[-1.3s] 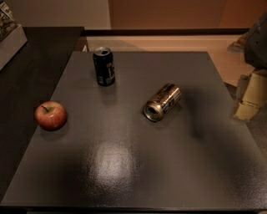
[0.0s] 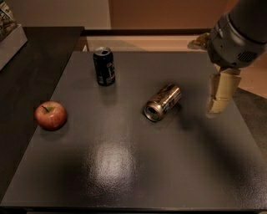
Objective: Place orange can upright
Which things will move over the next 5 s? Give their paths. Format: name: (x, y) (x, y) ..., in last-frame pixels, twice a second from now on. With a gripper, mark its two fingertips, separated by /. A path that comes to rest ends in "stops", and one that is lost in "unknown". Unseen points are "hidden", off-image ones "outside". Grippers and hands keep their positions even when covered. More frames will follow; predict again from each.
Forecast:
orange can: (163, 102) (163, 102) (163, 102) (163, 102) (163, 102) (163, 102) (163, 102) (164, 102) (165, 97) (168, 85) (168, 77)
robot gripper: (188, 46)/(210, 116) (166, 50)/(196, 115) (146, 58)/(186, 116) (137, 72)/(186, 121) (133, 84)/(186, 126) (133, 93)/(186, 129) (136, 100)/(181, 130) (143, 104)/(170, 124) (146, 98)/(164, 116) (149, 80)/(161, 100) (149, 69)/(156, 88)

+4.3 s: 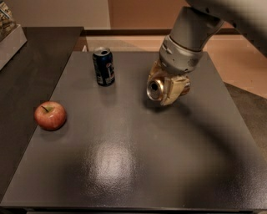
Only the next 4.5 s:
orange can: (168, 87) (168, 80) (165, 79) (161, 81) (159, 84) (159, 88) (158, 92) (157, 95) (158, 97) (159, 99)
robot gripper: (149, 84)/(163, 104) (149, 73)/(157, 92) (150, 67)/(151, 86) (152, 65)/(147, 83) (153, 66)/(147, 81) (154, 70)/(148, 85) (154, 74)/(147, 89) (153, 78)/(147, 93) (155, 75)/(151, 105) (158, 71)/(156, 115)

